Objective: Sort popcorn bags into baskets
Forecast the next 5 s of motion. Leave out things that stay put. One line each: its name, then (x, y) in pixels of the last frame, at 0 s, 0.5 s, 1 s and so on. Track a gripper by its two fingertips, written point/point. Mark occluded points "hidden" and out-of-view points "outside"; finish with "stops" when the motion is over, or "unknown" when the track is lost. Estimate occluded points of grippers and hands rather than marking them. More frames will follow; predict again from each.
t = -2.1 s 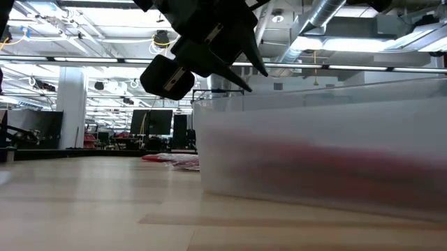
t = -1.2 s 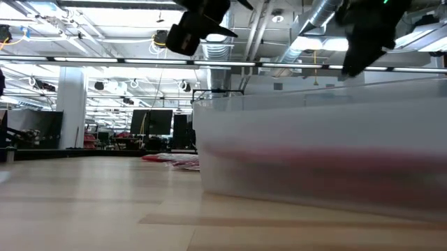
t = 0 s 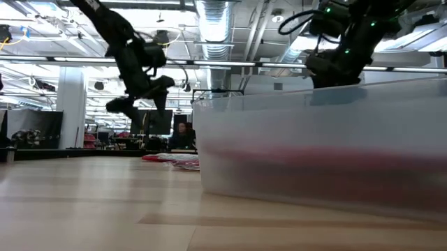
red popcorn bag: (178, 158) (178, 158) (180, 158) (185, 159) (188, 143) (189, 117) (208, 86) (238, 53) (264, 66) (283, 89) (292, 100)
robot's left gripper: (146, 128)/(164, 119) (151, 159)/(167, 149) (164, 162)/(177, 151) (168, 165)/(173, 162) (173, 152)/(173, 152) (179, 109)/(179, 109) (193, 62)/(193, 62) (221, 28)/(221, 28) (256, 45)/(256, 45) (279, 70)/(279, 70) (296, 79)/(296, 79)
robot's right gripper: (308, 113)/(321, 120) (287, 124)/(299, 131) (272, 140)/(285, 149) (269, 140)/(282, 149) (269, 125)/(281, 135) (278, 85)/(289, 98) (285, 80)/(296, 92) (293, 90)/(306, 99) (299, 96)/(312, 104) stops

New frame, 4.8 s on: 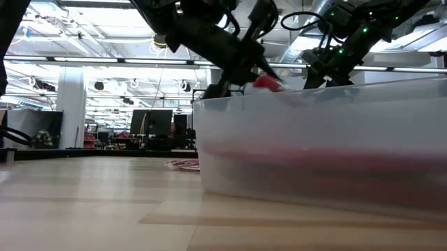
red popcorn bag: (289, 98) (296, 102) (295, 108) (294, 113) (293, 119) (290, 127) hidden hidden hidden hidden hidden
robot's left gripper: (286, 82)/(286, 82) (295, 89)/(295, 89) (294, 98)/(294, 98) (285, 112)/(286, 111) (285, 112)/(299, 92) (276, 121)/(296, 93) (275, 115)/(294, 89) (253, 92)/(272, 66) (201, 54)/(217, 35) (184, 39)/(199, 22) (182, 70)/(198, 57)
robot's right gripper: (299, 96)/(313, 104) (300, 96)/(313, 104) (300, 96)/(313, 104) (300, 96)/(313, 104) (300, 96)/(313, 104) (293, 90)/(304, 99) (288, 64)/(294, 76) (300, 50)/(302, 68) (285, 99)/(285, 104) (301, 150)/(301, 151) (313, 72)/(313, 76)

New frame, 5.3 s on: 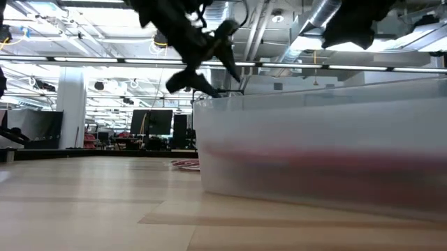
red popcorn bag: hidden hidden hidden hidden hidden (250, 75) (266, 18) (321, 14) (344, 20) (356, 26) (359, 36)
robot's left gripper: (222, 98)/(239, 81) (223, 141)/(243, 127) (244, 169)/(263, 154) (253, 169)/(253, 169) (245, 128)/(245, 128) (233, 58)/(233, 58) outside (272, 12)/(272, 12) outside outside (304, 20)/(304, 20)
robot's right gripper: (323, 36)/(323, 47) (327, 41)/(331, 57) (329, 45)/(333, 59) (328, 46)/(333, 59) (325, 45)/(331, 57) (320, 38)/(327, 53) (320, 23)/(325, 42) (327, 17)/(328, 37) (332, 12)/(331, 33) stops

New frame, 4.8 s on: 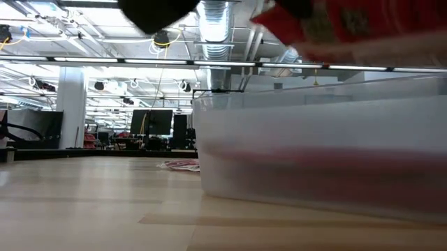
red popcorn bag: (363, 29) (353, 46) (342, 63) (338, 73) (334, 92) (331, 118) (328, 134) stops
robot's left gripper: outside (300, 29)/(300, 29) (284, 46)/(284, 46) (279, 53)/(279, 53) (293, 57)/(293, 56) (282, 68)/(314, 39) outside outside outside outside outside
robot's right gripper: (333, 12)/(332, 34) (333, 12)/(332, 34) (333, 12)/(332, 34) (333, 12)/(332, 34) (333, 12)/(332, 34) (337, 9)/(334, 33) (334, 52)/(329, 67) (337, 130)/(336, 130) (340, 153)/(339, 153) (346, 123)/(341, 125) (327, 22)/(322, 32)

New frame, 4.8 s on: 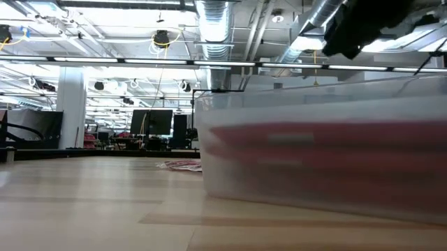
red popcorn bag: (192, 165) (192, 165) (192, 165) (193, 165) (197, 166) (205, 165) (183, 143) (211, 73) (267, 45) (269, 79) (271, 107)
robot's left gripper: outside (172, 31)/(196, 27) (204, 120)/(224, 115) (204, 161)/(224, 150) (213, 181)/(228, 170) (222, 184)/(222, 184) (190, 126)/(190, 126) (182, 44)/(182, 44) (218, 4)/(218, 4) outside (214, 74)/(214, 74)
robot's right gripper: (331, 47)/(327, 52) (327, 16)/(319, 40) (333, 42)/(328, 61) (334, 44)/(329, 62) (332, 45)/(327, 62) (332, 45)/(328, 62) (331, 44)/(328, 62) (333, 41)/(329, 60) (344, 33)/(335, 54) (350, 28)/(338, 51) (353, 28)/(339, 51)

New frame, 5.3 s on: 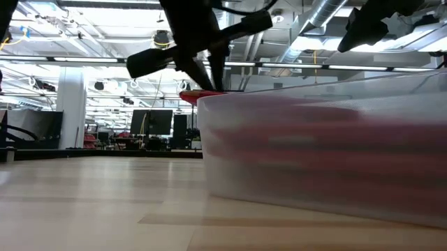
translucent plastic bin: (332, 148) (338, 148) (342, 149) (343, 149) stops
red popcorn bag: (331, 161) (339, 162) (345, 162) (346, 162) (346, 162) (348, 162) stops
red popcorn bag: (333, 137) (343, 137) (350, 137) (351, 137) (351, 137) (352, 138) stops
red popcorn bag: (271, 107) (319, 100) (337, 98) (339, 98) (339, 98) (344, 104) (349, 110) stops
robot's left gripper: (222, 105)/(222, 105) (240, 127)/(240, 127) (234, 117)/(234, 117) (250, 68)/(250, 68) (224, 85)/(224, 85) stops
robot's right gripper: (355, 27)/(341, 51) (363, 21)/(346, 47) (370, 11)/(350, 40) outside/(358, 13) (401, 41)/(352, 72) outside/(403, 138) (397, 44)/(354, 67) (320, 118)/(308, 120) (361, 115)/(338, 117) (315, 113)/(306, 114) (299, 113)/(293, 114)

